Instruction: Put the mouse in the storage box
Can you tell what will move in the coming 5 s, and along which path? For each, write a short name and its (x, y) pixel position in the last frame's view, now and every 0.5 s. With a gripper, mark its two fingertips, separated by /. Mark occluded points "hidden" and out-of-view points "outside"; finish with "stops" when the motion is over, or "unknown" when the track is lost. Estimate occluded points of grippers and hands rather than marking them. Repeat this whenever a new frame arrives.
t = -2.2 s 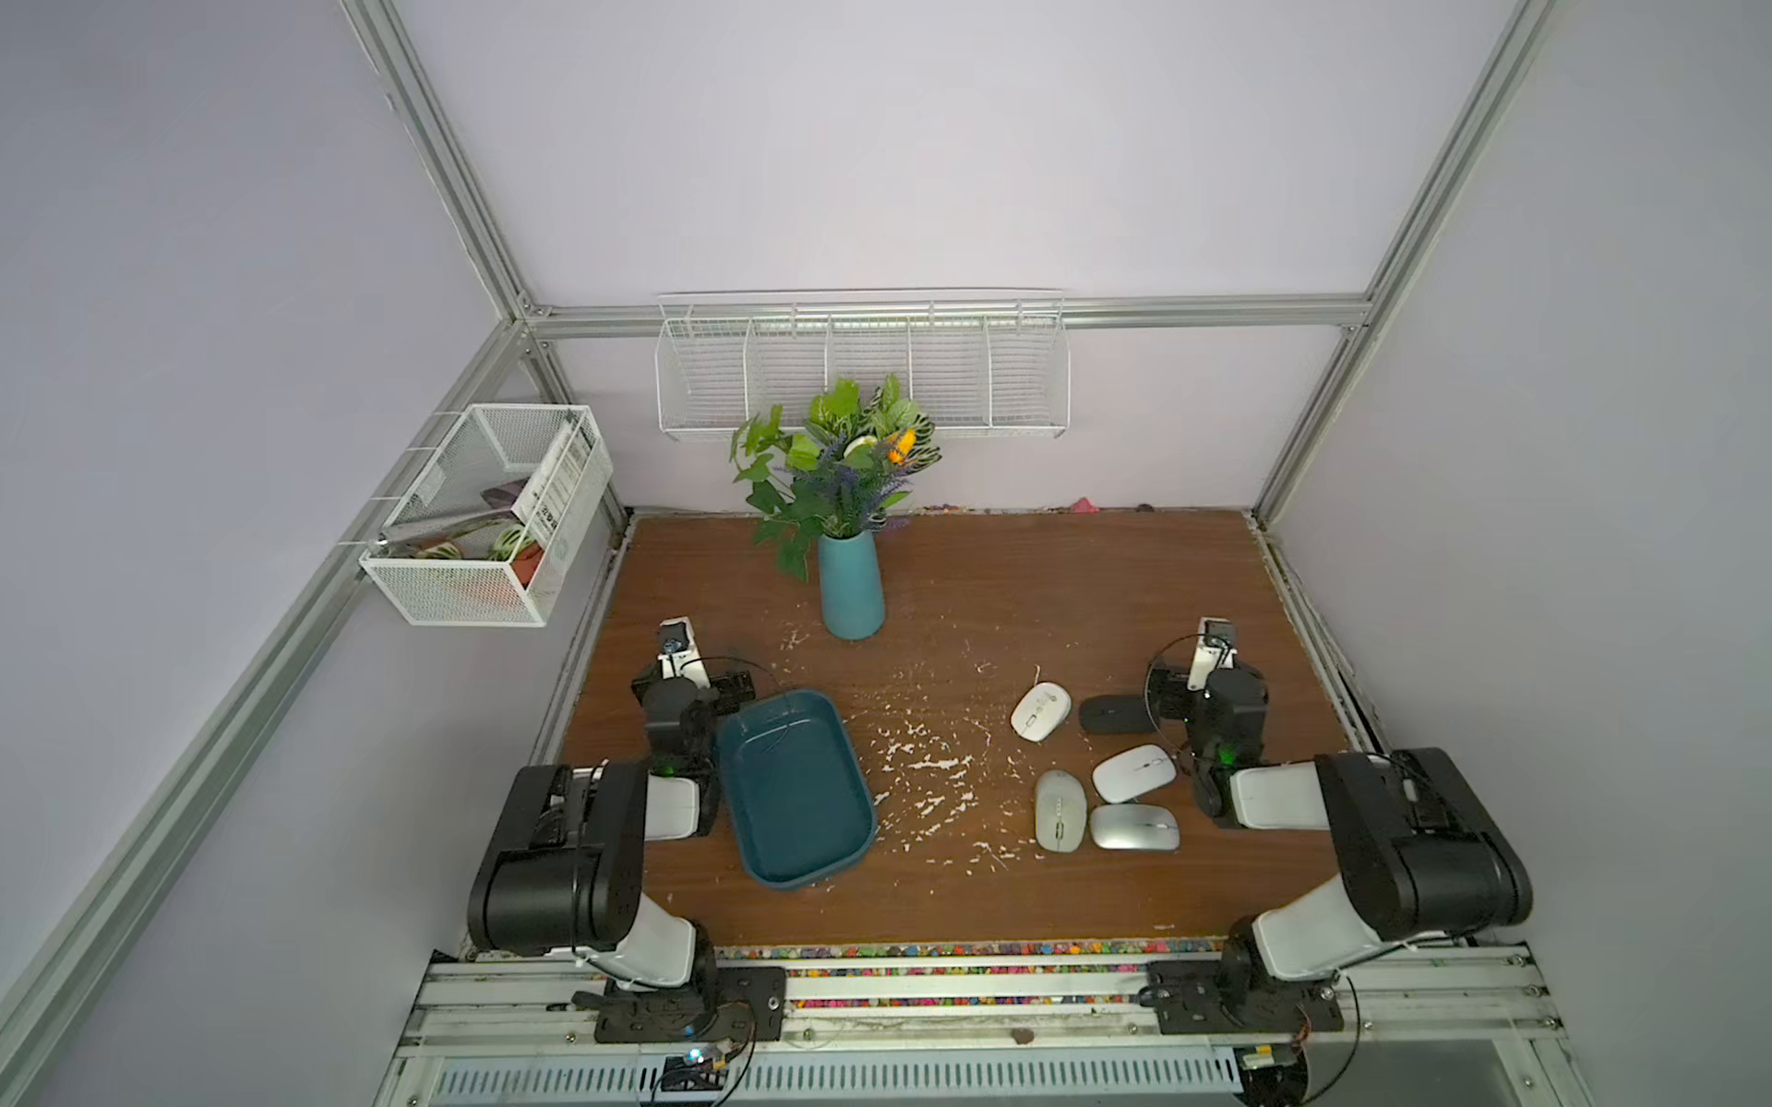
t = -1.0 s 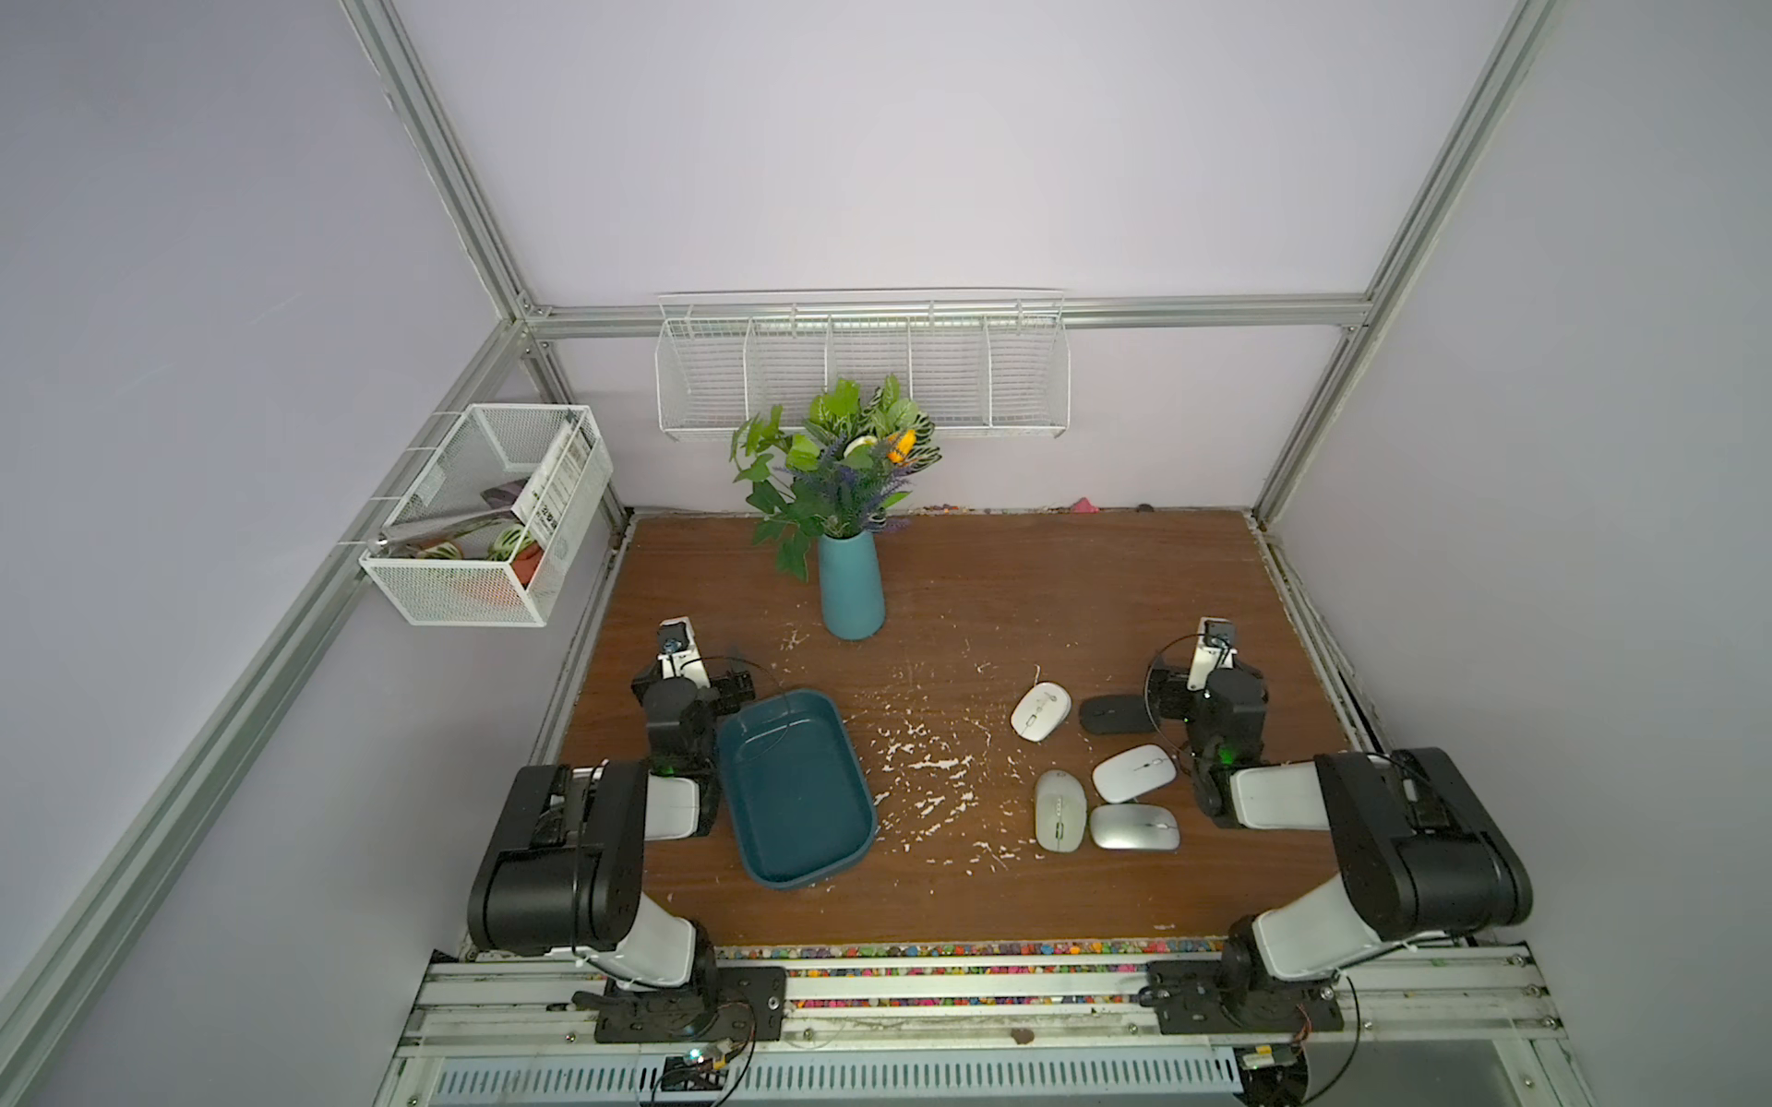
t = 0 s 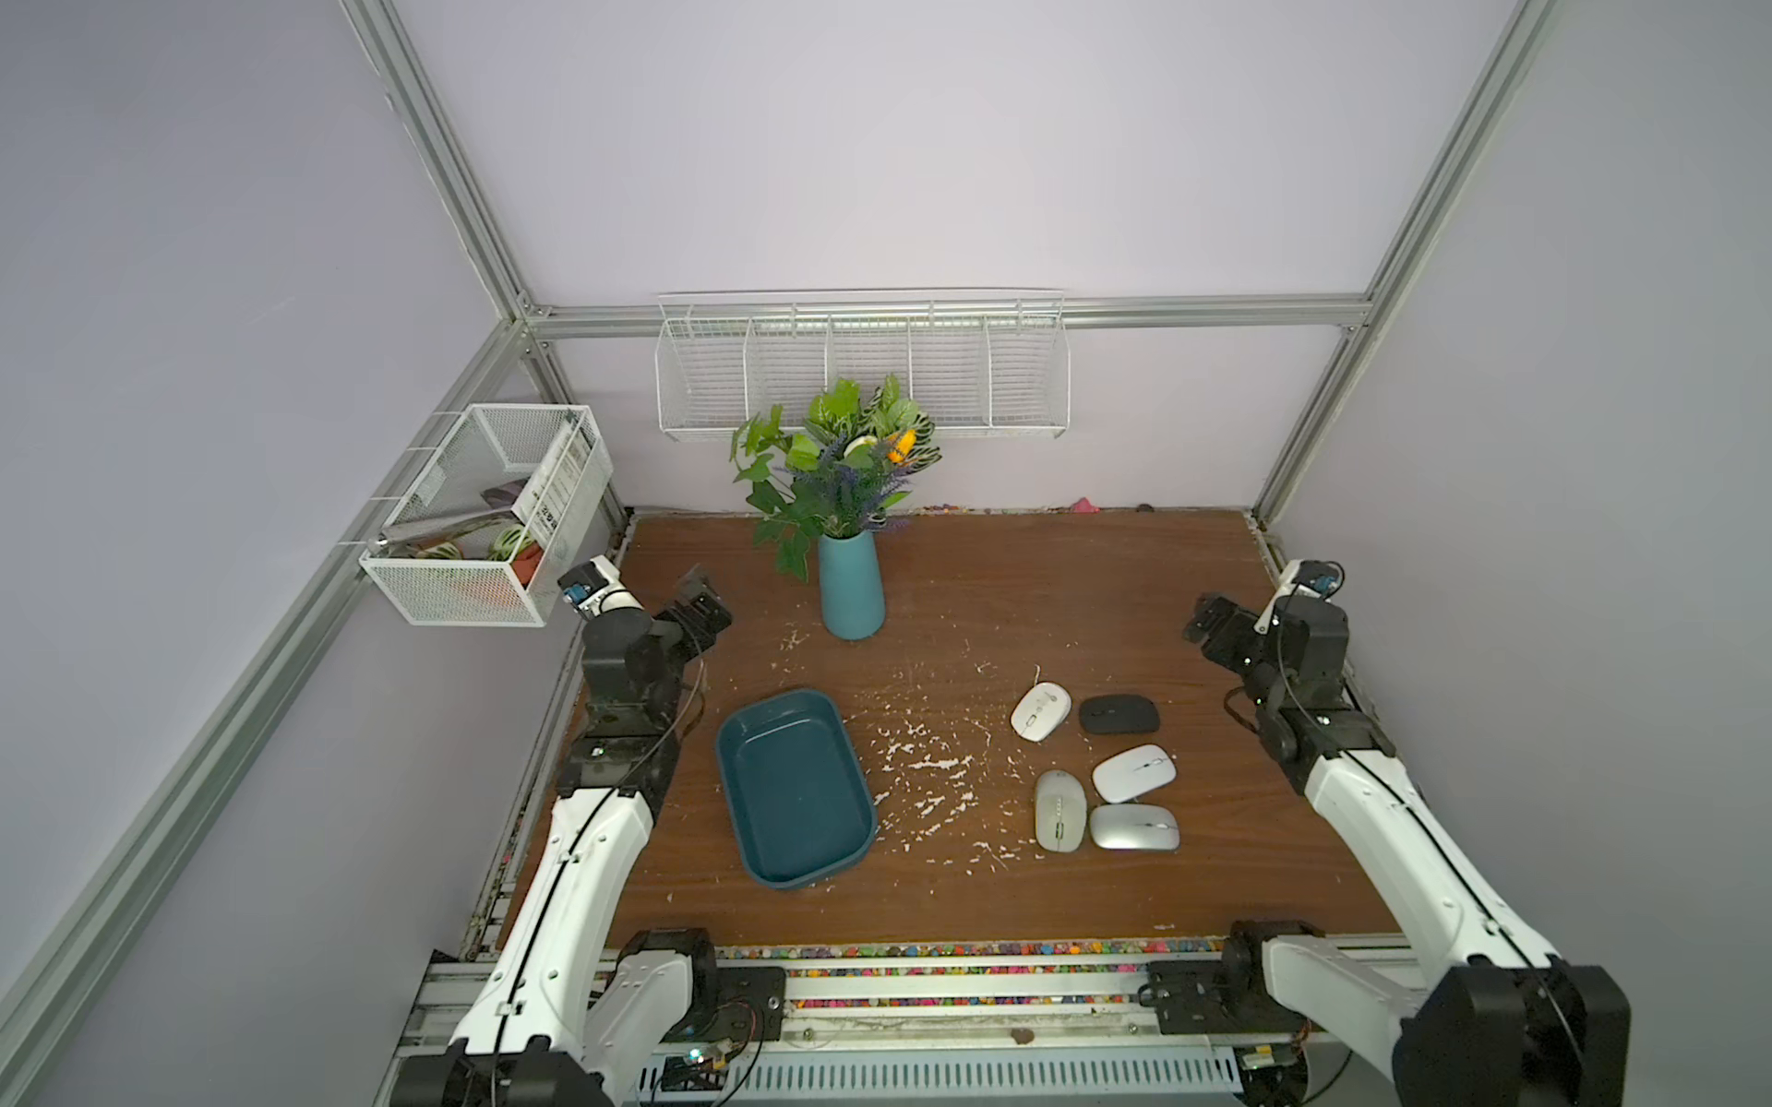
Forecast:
black mouse: (1116, 714) (1116, 714) (1116, 714) (1116, 714) (1117, 714) (1108, 697) (1036, 698) (939, 768) (936, 769) (897, 747) (840, 735)
robot's left gripper: (645, 613)/(706, 570) (702, 695)/(763, 666) (711, 701)/(773, 676) (713, 702)/(775, 677) (717, 705)/(779, 681) (719, 710)/(782, 685) (785, 692)/(831, 675) (887, 746)/(922, 744) (927, 771)/(953, 771) (932, 759)/(943, 759) (779, 731)/(794, 721)
robot's right gripper: (1211, 599)/(1273, 634) (1121, 687)/(1172, 734) (1099, 669)/(1135, 717) (1096, 687)/(1129, 733) (1097, 696)/(1127, 736) (1105, 694)/(1136, 717) (1001, 697)/(1035, 674) (941, 793)/(953, 745) (935, 796)/(945, 748) (932, 802)/(949, 736) (979, 718)/(1029, 666)

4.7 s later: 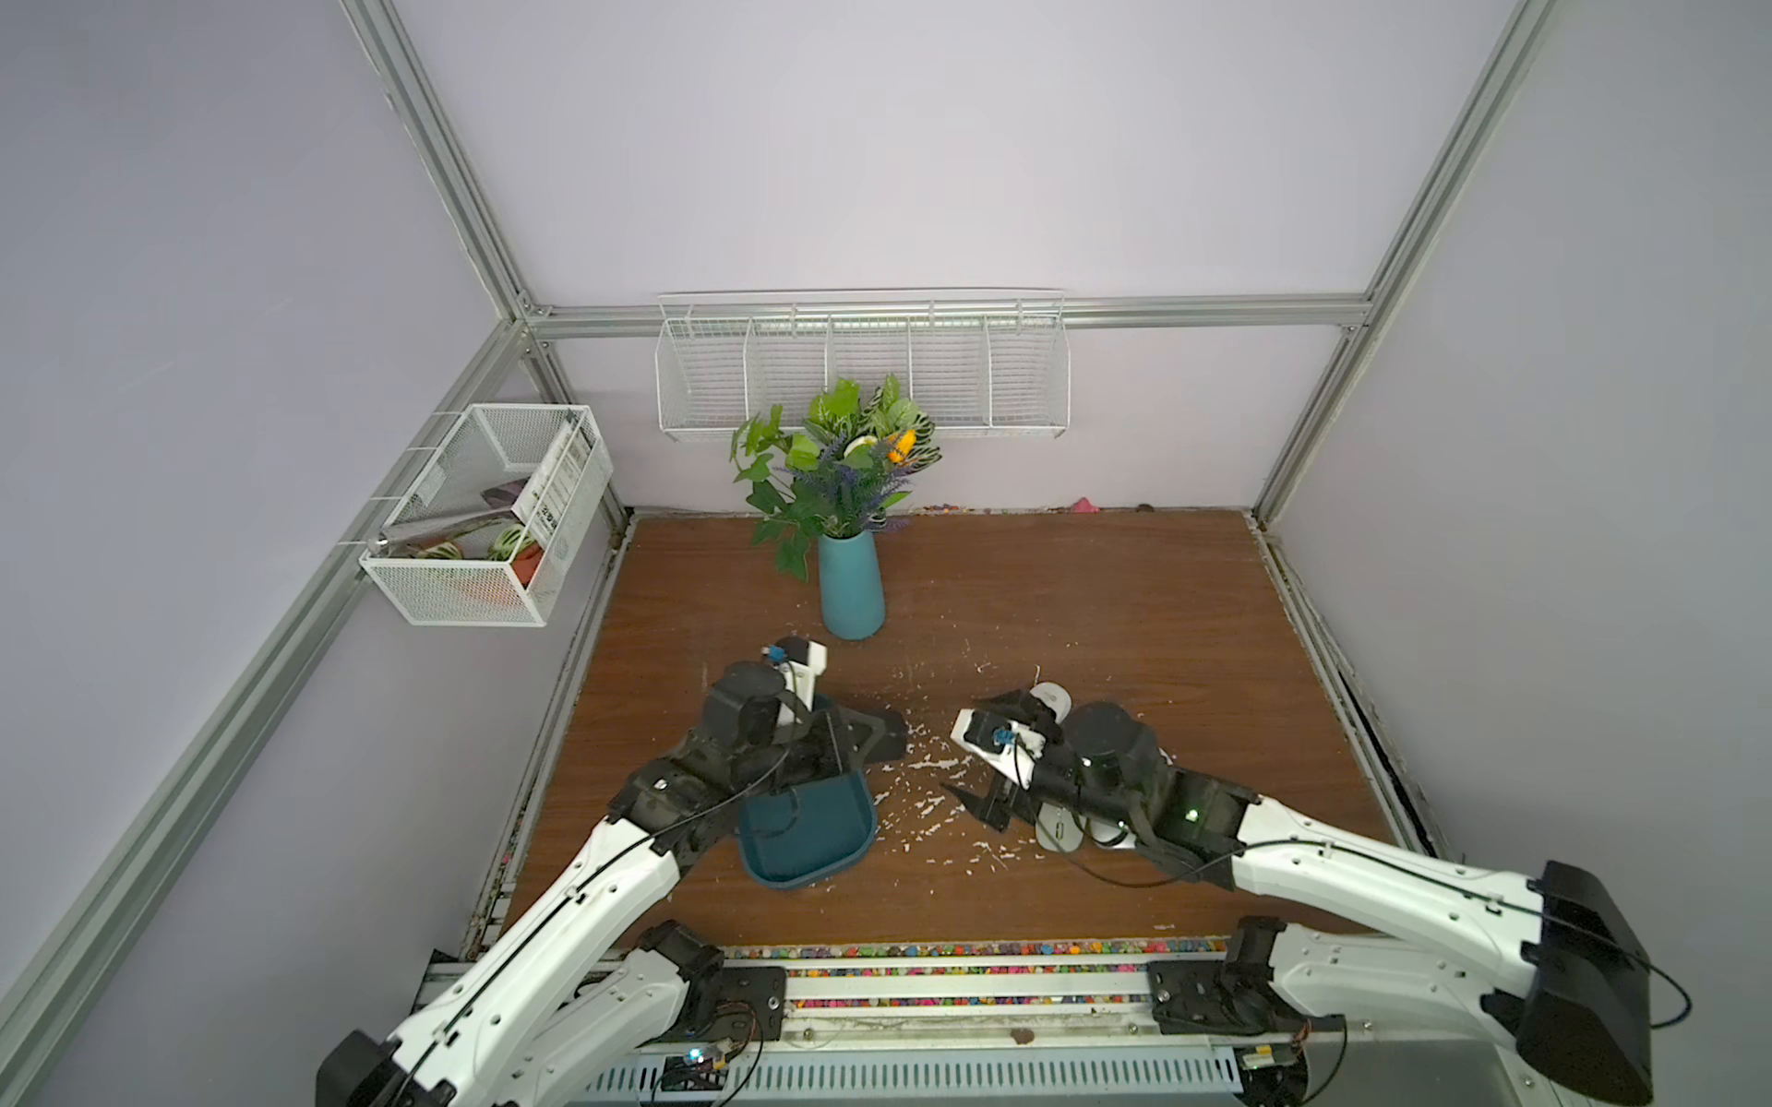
black mouse: (872, 733) (812, 737) (798, 733) (828, 720) (822, 714) (817, 744) stops
robot's left gripper: (866, 731)/(881, 727) (771, 744)/(787, 734) (798, 731)/(813, 722) (834, 715)/(848, 708) (819, 712)/(847, 697) (774, 719)/(820, 696) (758, 689)/(809, 670) (744, 703)/(797, 688) stops
robot's right gripper: (942, 779)/(977, 704) (995, 710)/(1049, 668) (997, 717)/(1050, 678) (999, 721)/(1052, 683) (1001, 719)/(1054, 682) (1001, 719)/(1055, 682) (1006, 710)/(1063, 677) (1051, 666)/(1120, 657) (1084, 682)/(1152, 701) (1060, 696)/(1121, 726) (1019, 686)/(1076, 717)

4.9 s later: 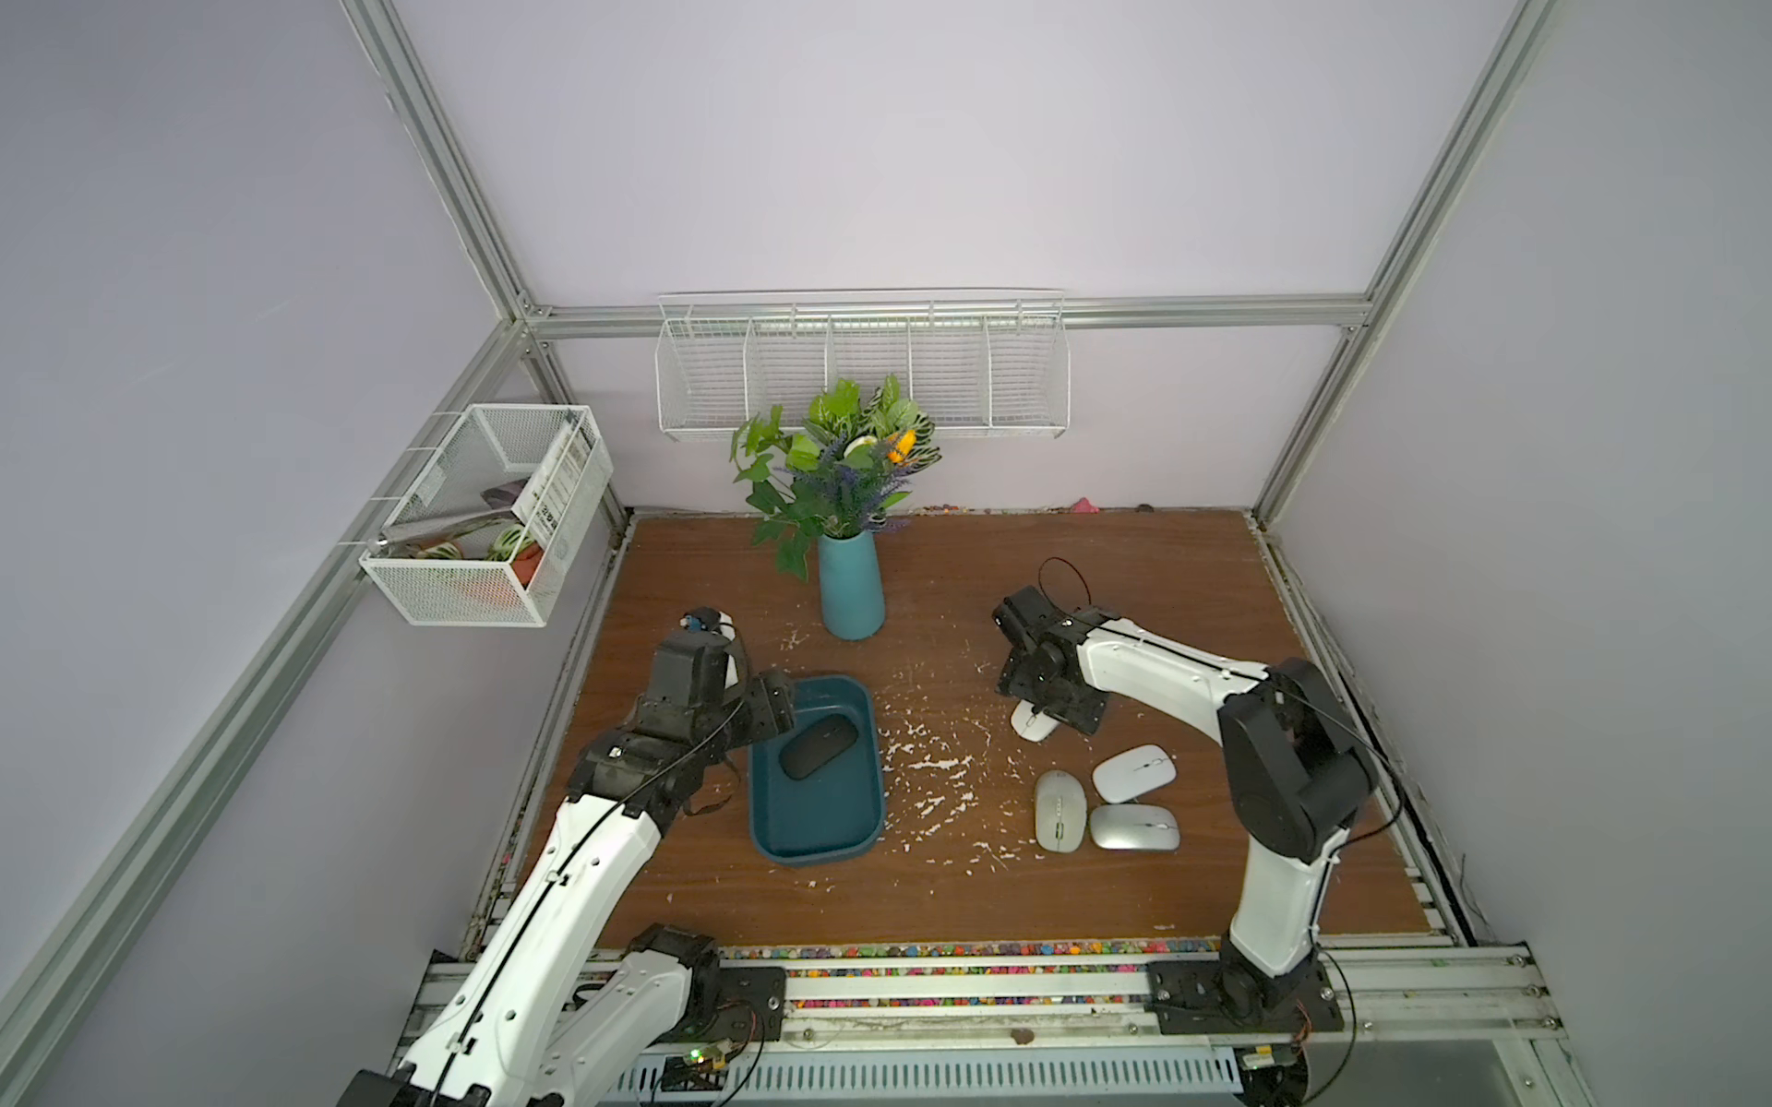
rounded white mouse: (1038, 711) (1038, 711) (1038, 711) (1015, 725) (987, 743) (958, 761) (958, 764) (958, 764) (877, 748) (825, 752) (815, 767)
robot's left gripper: (738, 702)/(792, 687) (738, 702)/(792, 687) (738, 702)/(792, 687) (786, 702)/(832, 693) (867, 726)/(896, 722) (917, 752)/(951, 751) (945, 748)/(979, 751) (955, 757)/(975, 759) (924, 751)/(945, 751) (813, 752)/(834, 741) (812, 767)/(834, 756)
robot's right gripper: (1019, 682)/(1077, 712) (1018, 693)/(1065, 719) (1019, 694)/(1056, 711) (964, 710)/(1003, 696) (944, 778)/(967, 737) (939, 784)/(958, 740) (939, 785)/(957, 741) (940, 783)/(959, 739) (933, 793)/(965, 723) (935, 787)/(969, 720) (942, 782)/(979, 717)

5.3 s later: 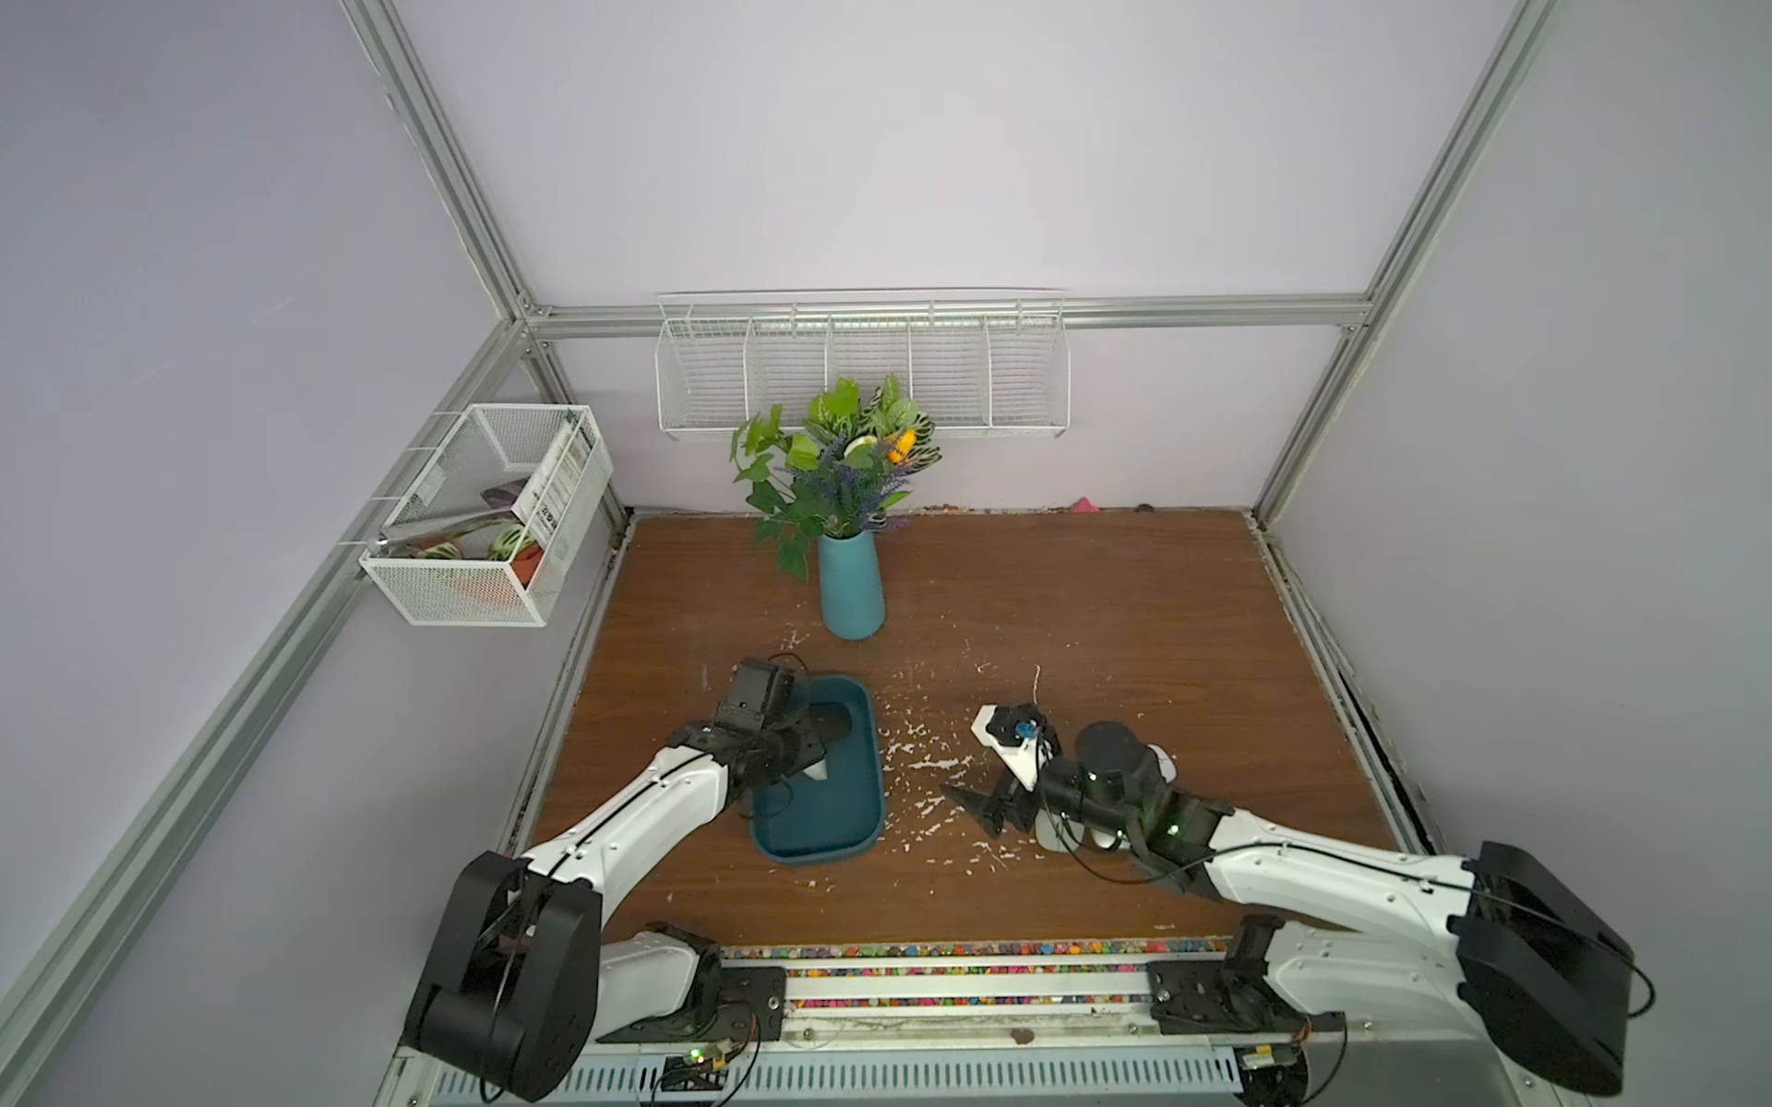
grey mouse: (1060, 811) (1060, 811) (1060, 811) (1060, 811) (1060, 811) (1060, 811) (1060, 811) (1060, 811) (1055, 811) (1023, 793) (975, 775)
robot's left gripper: (798, 751)/(820, 739) (816, 746)/(836, 734) (802, 769)/(844, 745) (774, 762)/(821, 737) (761, 704)/(812, 688) (753, 711)/(804, 697) (751, 711)/(803, 697) (751, 711)/(803, 696) (751, 711)/(803, 696) (757, 712)/(809, 698) (833, 724)/(873, 719)
robot's right gripper: (942, 782)/(979, 717) (942, 782)/(979, 717) (942, 782)/(980, 717) (947, 766)/(991, 707) (1039, 684)/(1103, 688) (1035, 744)/(1101, 759) (1019, 772)/(1084, 789) (1024, 793)/(1088, 812) (1024, 797)/(1076, 813) (1009, 785)/(1054, 791) (954, 803)/(988, 775)

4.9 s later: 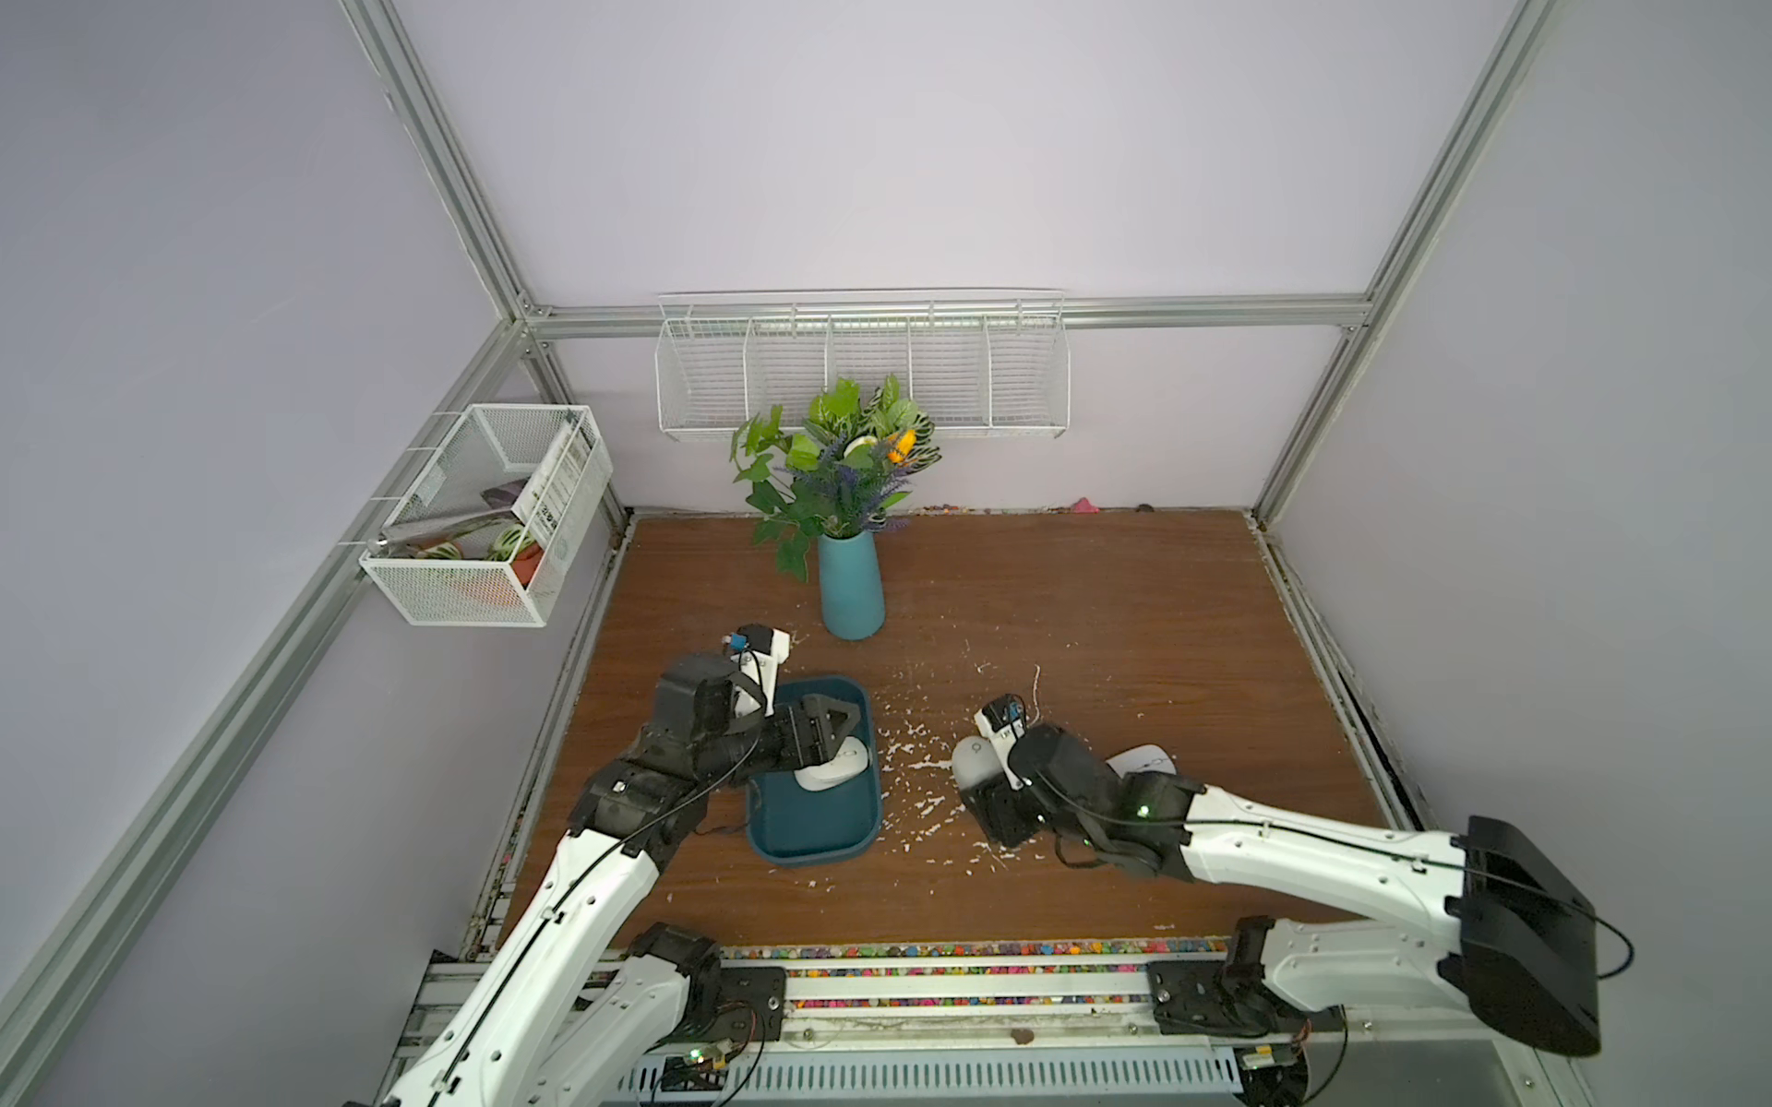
grey mouse: (983, 769) (943, 795) (924, 802) (915, 796) (890, 787) (820, 770) (822, 788) (824, 796) stops
robot's left gripper: (815, 719)/(858, 712) (883, 761)/(919, 759) (908, 786)/(942, 787) (920, 797)/(941, 798) (891, 780)/(915, 781) (816, 771)/(842, 760) (829, 788)/(853, 776) (773, 799)/(821, 770) (763, 743)/(815, 718) (778, 741)/(831, 724) (781, 739)/(835, 722)
robot's right gripper: (962, 789)/(1001, 769) (918, 834)/(941, 787) (914, 832)/(936, 783) (907, 819)/(931, 772) (915, 817)/(958, 751) (933, 794)/(984, 738) (938, 787)/(989, 734) (939, 782)/(991, 731) (1051, 690)/(1118, 705) (1128, 740)/(1193, 781) (1113, 741)/(1172, 785)

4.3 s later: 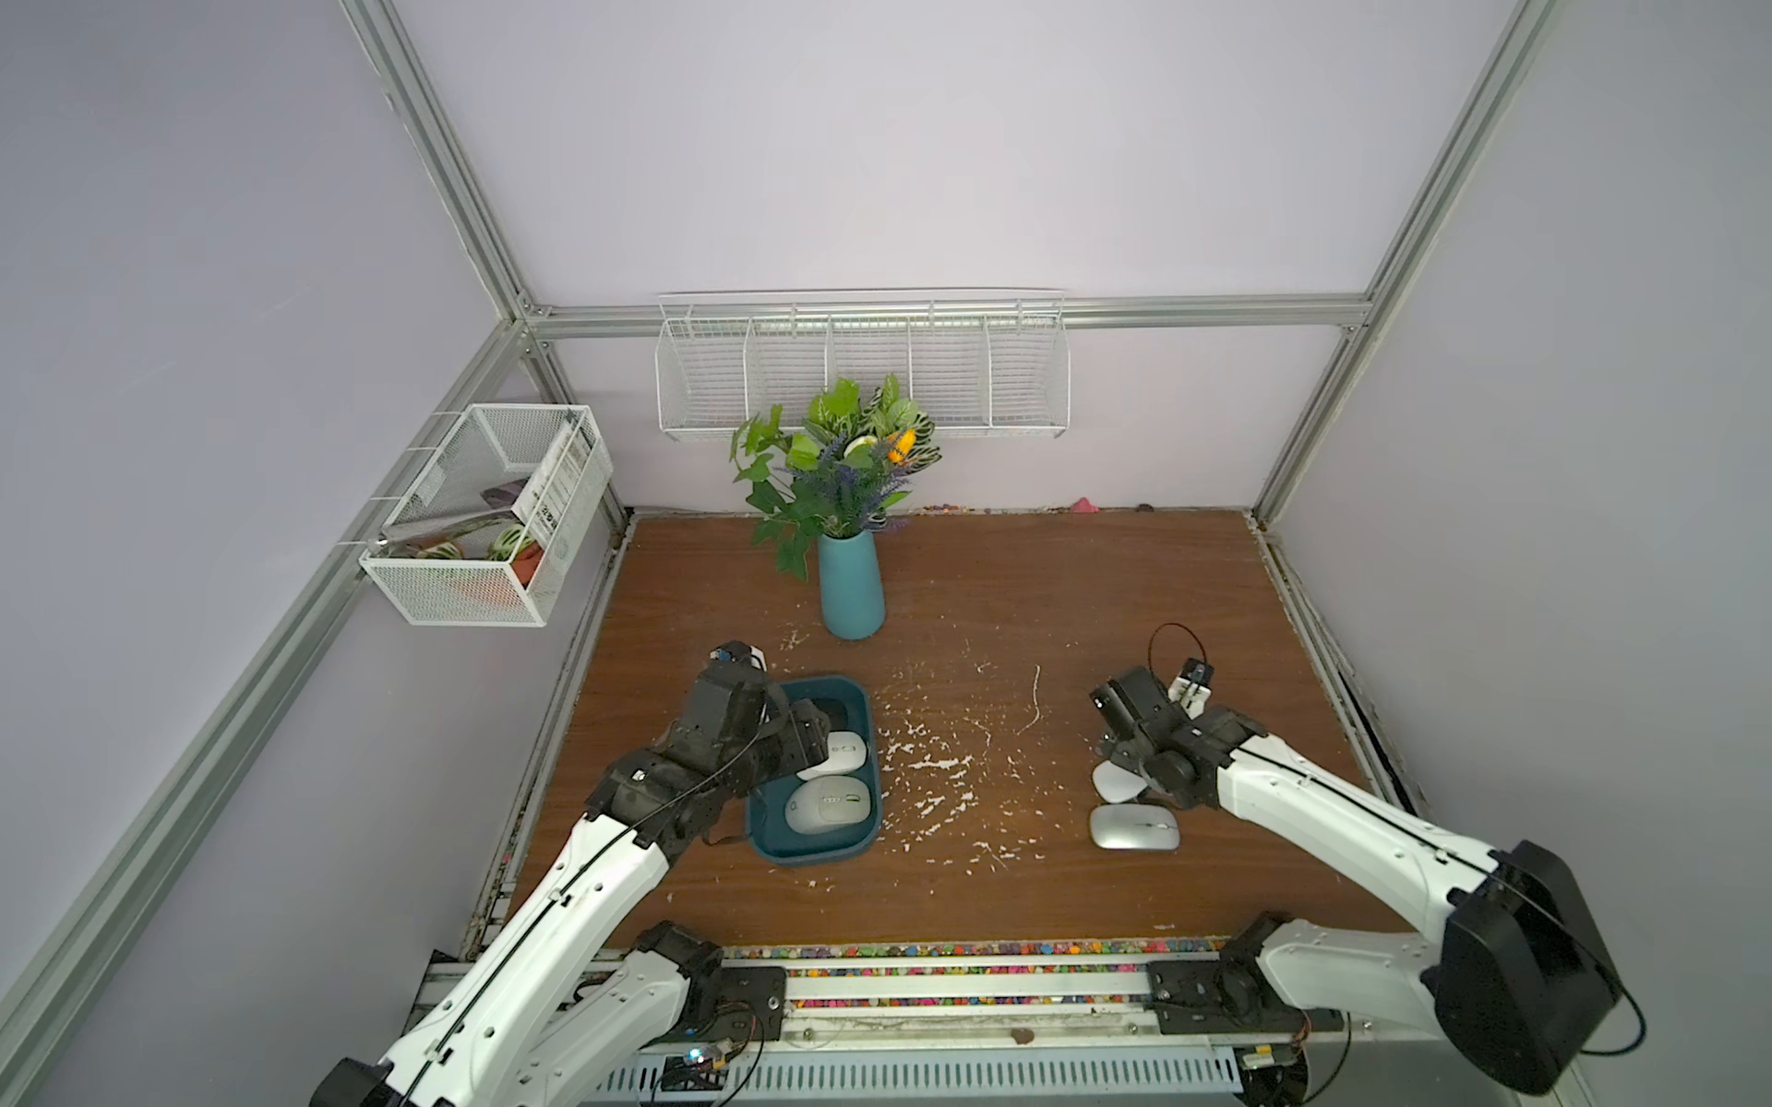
flat white mouse: (1132, 772) (1125, 770) (1118, 768) (1110, 767) (1047, 764) (983, 762) (950, 778) (944, 789) (944, 789) (922, 780) (825, 727)
robot's left gripper: (774, 741)/(827, 723) (780, 740)/(833, 723) (782, 738)/(835, 722) (783, 738)/(835, 721) (794, 739)/(845, 724) (827, 741)/(870, 732) (872, 768)/(904, 759) (914, 795)/(947, 783) (949, 797)/(965, 792) (916, 770)/(930, 765) (800, 711)/(813, 700)
robot's right gripper: (1124, 730)/(1192, 765) (1121, 743)/(1182, 786) (1103, 746)/(1154, 786) (1087, 746)/(1123, 772) (1037, 735)/(1075, 744) (959, 761)/(990, 741) (933, 816)/(954, 779) (932, 820)/(952, 781) (931, 820)/(952, 780) (935, 823)/(965, 768) (936, 819)/(967, 766)

